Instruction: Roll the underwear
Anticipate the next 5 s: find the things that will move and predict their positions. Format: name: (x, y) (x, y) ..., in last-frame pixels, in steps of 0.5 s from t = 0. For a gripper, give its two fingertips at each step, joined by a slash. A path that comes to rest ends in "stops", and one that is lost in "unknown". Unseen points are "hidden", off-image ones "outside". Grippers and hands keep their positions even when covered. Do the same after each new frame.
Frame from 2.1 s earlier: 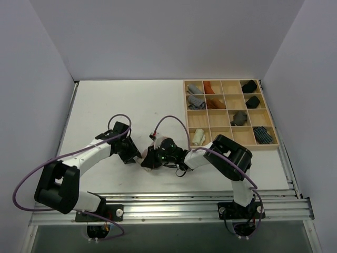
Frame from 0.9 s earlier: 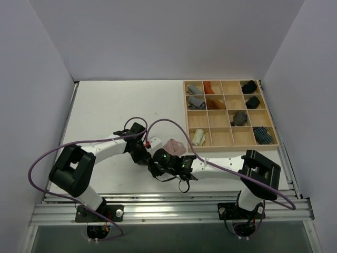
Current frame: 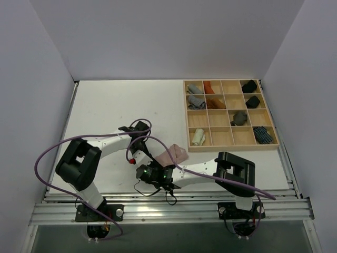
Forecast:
pink underwear: (170, 158) (170, 158) (163, 161) (161, 162) (159, 162) (157, 162) (159, 161) (160, 161) (161, 160) (161, 160) (158, 160)
robot's left gripper: (148, 169)/(150, 168) (148, 169)/(150, 168) (141, 172)/(145, 169) (136, 172)/(142, 168) (133, 172)/(141, 167) (134, 173)/(142, 169) (142, 170)/(142, 169) (142, 169)/(143, 169) (142, 170)/(143, 170) (142, 170)/(143, 170) (134, 168)/(138, 165)
robot's right gripper: (151, 172)/(154, 168) (152, 173)/(154, 171) (149, 175)/(150, 175) (145, 175)/(145, 175) (142, 175)/(143, 175) (142, 175)/(143, 175) (148, 175)/(152, 173) (143, 180)/(148, 176) (145, 177)/(149, 173) (145, 175)/(147, 172) (146, 171)/(147, 171)

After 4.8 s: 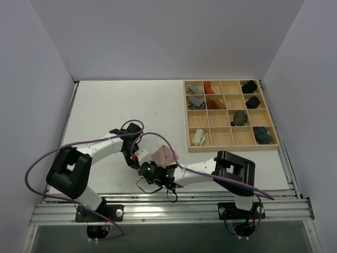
pink underwear: (160, 160) (155, 160) (155, 160) (156, 160) (160, 159) (167, 157) (168, 158) (168, 158) (164, 159) (160, 160) (156, 160)
robot's left gripper: (141, 169)/(142, 168) (127, 169)/(134, 165) (131, 164)/(138, 160) (137, 164)/(143, 160) (145, 160)/(145, 160) (151, 159)/(152, 159) (152, 159)/(152, 159) (152, 159)/(152, 159) (151, 159)/(152, 159) (140, 166)/(143, 164) (136, 170)/(142, 166)
robot's right gripper: (147, 173)/(148, 172) (145, 170)/(146, 169) (147, 169)/(147, 169) (147, 170)/(147, 170) (148, 169)/(149, 168) (155, 169)/(159, 167) (150, 170)/(156, 167) (154, 167)/(160, 164) (151, 165)/(155, 162) (151, 169)/(151, 168) (148, 170)/(148, 170)

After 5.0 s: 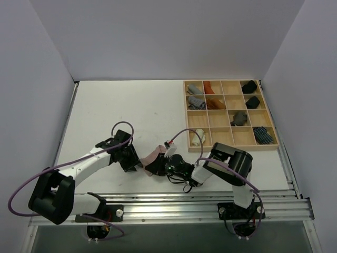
pink underwear: (156, 160) (156, 160) (156, 161) (157, 162) (158, 162) (159, 162) (158, 162) (152, 162) (147, 163) stops
robot's left gripper: (136, 169)/(142, 165) (135, 169)/(142, 164) (138, 167)/(144, 164) (144, 166)/(145, 165) (143, 166)/(144, 166) (143, 167)/(144, 166) (143, 167)/(144, 167) (132, 168)/(139, 163) (130, 167)/(138, 162) (129, 170)/(138, 165) (137, 169)/(140, 167)
robot's right gripper: (148, 170)/(148, 169) (146, 170)/(147, 170) (145, 171)/(145, 171) (151, 169)/(155, 168) (144, 174)/(151, 169) (145, 179)/(151, 172) (146, 174)/(147, 173) (147, 174)/(148, 174) (141, 175)/(141, 175) (140, 176)/(141, 176) (143, 176)/(147, 175)

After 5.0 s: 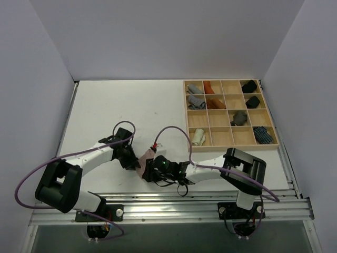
pink underwear: (149, 164) (150, 164) (150, 163) (150, 163) (148, 164) (144, 165) stops
robot's left gripper: (137, 169)/(140, 167) (137, 169)/(140, 167) (137, 169)/(140, 167) (137, 169)/(140, 167) (134, 169)/(142, 165) (129, 162)/(139, 157) (127, 169)/(136, 163) (135, 168)/(136, 167) stops
robot's right gripper: (144, 176)/(149, 175) (141, 179)/(147, 175) (141, 177)/(147, 172) (139, 176)/(143, 172) (143, 173)/(143, 172) (139, 175)/(140, 174) (137, 176)/(138, 175) (137, 175)/(139, 175) (142, 180)/(149, 176) (141, 179)/(148, 173) (133, 176)/(139, 170)

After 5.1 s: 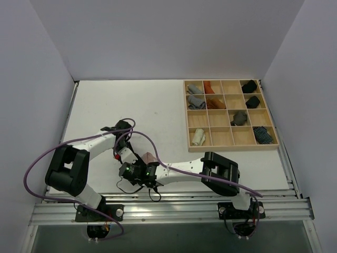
robot's left gripper: (135, 168)/(137, 167) (134, 168)/(138, 166) (130, 161)/(138, 157) (131, 165)/(138, 161) (136, 164)/(139, 163) (138, 167)/(141, 165) (138, 167)/(141, 166) (138, 168)/(141, 166) (139, 169)/(142, 167) (136, 167)/(142, 163) (132, 164)/(140, 160)
robot's right gripper: (133, 175)/(139, 170) (140, 171)/(140, 170) (142, 169)/(143, 169) (140, 170)/(141, 169) (140, 169)/(143, 169) (143, 174)/(150, 170) (135, 175)/(142, 170) (140, 176)/(146, 172) (144, 175)/(145, 174) (144, 175)/(146, 174) (140, 175)/(141, 175)

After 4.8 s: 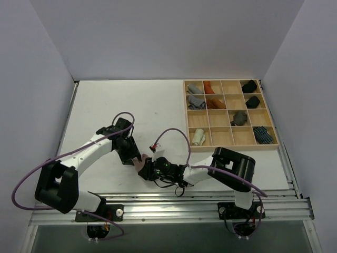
robot's left gripper: (134, 164)/(141, 160) (129, 168)/(137, 164) (132, 168)/(136, 166) (134, 168)/(136, 167) (134, 168)/(136, 167) (134, 168)/(136, 167) (131, 166)/(137, 163) (130, 164)/(137, 161) (134, 164)/(140, 162) stops
robot's right gripper: (141, 175)/(143, 174) (138, 175)/(139, 175) (138, 175)/(139, 175) (144, 176)/(150, 173) (136, 173)/(143, 168) (135, 172)/(138, 170) (140, 170)/(141, 170) (143, 170)/(143, 170) (141, 170)/(142, 170) (144, 169)/(150, 168) (143, 171)/(153, 168)

